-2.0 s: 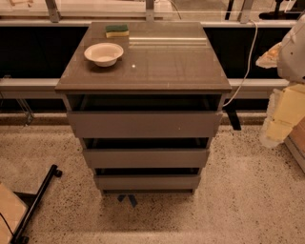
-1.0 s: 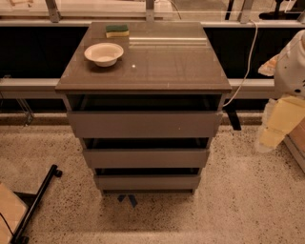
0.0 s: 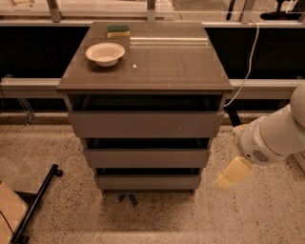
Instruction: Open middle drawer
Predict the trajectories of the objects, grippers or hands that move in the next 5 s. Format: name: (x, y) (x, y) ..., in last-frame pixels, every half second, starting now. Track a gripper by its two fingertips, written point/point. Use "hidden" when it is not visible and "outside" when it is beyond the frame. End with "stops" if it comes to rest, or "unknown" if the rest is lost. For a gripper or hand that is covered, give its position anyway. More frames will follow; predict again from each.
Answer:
robot gripper: (215, 187)/(233, 130) (211, 186)/(233, 131) (201, 191)/(225, 141) (190, 197)/(216, 152) (184, 196)/(210, 155) (176, 192)/(201, 153) (171, 183)/(194, 146) (168, 174)/(190, 141) (166, 173)/(189, 142) (165, 172)/(187, 145) (163, 168)/(185, 142)

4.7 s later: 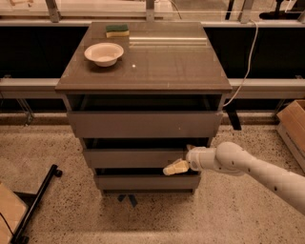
robot gripper: (164, 172)/(187, 145) (162, 167)/(183, 142) (162, 161)/(179, 142) (162, 157)/(174, 144) (163, 156)/(168, 148) (162, 157)/(167, 149) (162, 157)/(167, 150) (162, 157)/(167, 150) (162, 157)/(167, 150) (161, 158)/(168, 149) (159, 159)/(170, 147)

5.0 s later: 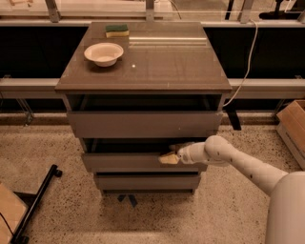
gray drawer: (146, 156) (146, 157) (146, 157) (146, 159) (145, 161) (145, 161) (145, 161) (146, 162) (146, 162) stops
robot gripper: (159, 159)/(170, 147) (162, 162)/(175, 148) (166, 164)/(180, 149) (168, 166)/(182, 152) (171, 166)/(176, 158) (170, 166)/(175, 158) (170, 166)/(175, 158) (168, 170)/(180, 157) (166, 174)/(184, 155) (166, 178)/(188, 156) (168, 184)/(192, 163)

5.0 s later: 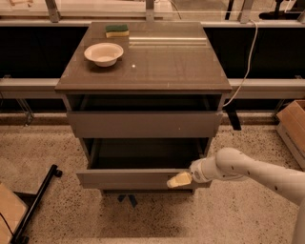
gray drawer: (146, 164) (146, 165) (146, 167) (146, 168) (146, 169) stops
robot gripper: (168, 184)/(192, 163) (171, 181)/(188, 165) (169, 187)/(186, 169) (169, 192)/(193, 171) (170, 193)/(192, 171) (171, 194)/(192, 172) (171, 194)/(192, 172) (175, 191)/(192, 173) (177, 189)/(191, 175) (177, 190)/(190, 177) (174, 193)/(191, 174)

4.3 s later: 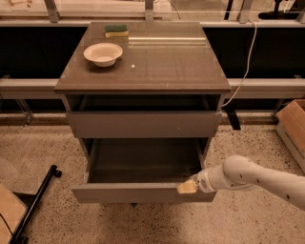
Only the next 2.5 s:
robot gripper: (178, 190)/(190, 177) (175, 192)/(191, 175) (173, 194)/(191, 173) (171, 196)/(192, 172) (172, 198)/(193, 174) (172, 200)/(193, 176)

